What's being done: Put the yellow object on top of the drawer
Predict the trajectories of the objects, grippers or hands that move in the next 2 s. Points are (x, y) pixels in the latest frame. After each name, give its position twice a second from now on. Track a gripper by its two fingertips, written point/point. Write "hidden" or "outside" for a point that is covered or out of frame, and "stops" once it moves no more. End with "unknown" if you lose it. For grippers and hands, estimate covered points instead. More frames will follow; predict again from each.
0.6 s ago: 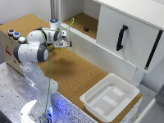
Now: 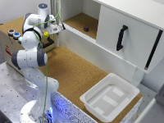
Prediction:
gripper: (48, 31)/(45, 32) (37, 28)/(34, 30) (33, 26)/(31, 27) stops

